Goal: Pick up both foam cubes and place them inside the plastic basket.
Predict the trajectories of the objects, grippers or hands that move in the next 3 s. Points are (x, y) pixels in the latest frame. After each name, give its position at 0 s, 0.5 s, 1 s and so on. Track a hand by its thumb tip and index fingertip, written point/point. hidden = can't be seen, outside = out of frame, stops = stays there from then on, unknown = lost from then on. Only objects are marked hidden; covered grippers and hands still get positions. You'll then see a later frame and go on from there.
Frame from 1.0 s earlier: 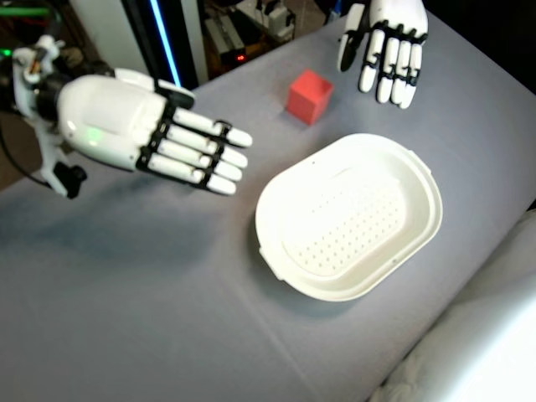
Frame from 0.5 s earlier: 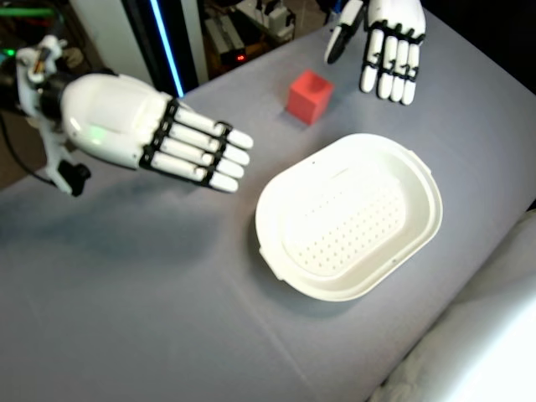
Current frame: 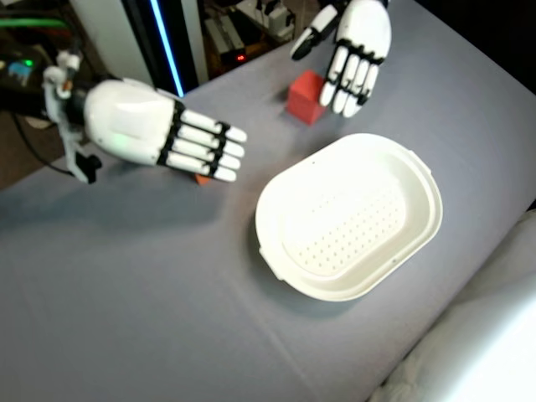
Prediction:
red foam cube: (309, 97) (314, 94) (343, 94) (374, 140) (374, 161) (374, 169) (374, 169)
orange foam cube: (202, 153) (206, 151) (237, 149) (293, 175) (299, 162) (349, 231) (338, 233)
left robot hand: (181, 109)/(245, 137) (190, 132)/(244, 155) (221, 132)/(272, 155) (284, 154)/(332, 185) (289, 137)/(347, 179) (276, 157)/(333, 224) (243, 116)/(301, 152)
right robot hand: (294, 58)/(323, 104) (300, 79)/(314, 123) (329, 75)/(341, 115) (353, 127)/(381, 160) (355, 124)/(404, 161) (352, 124)/(407, 165) (353, 78)/(415, 102)

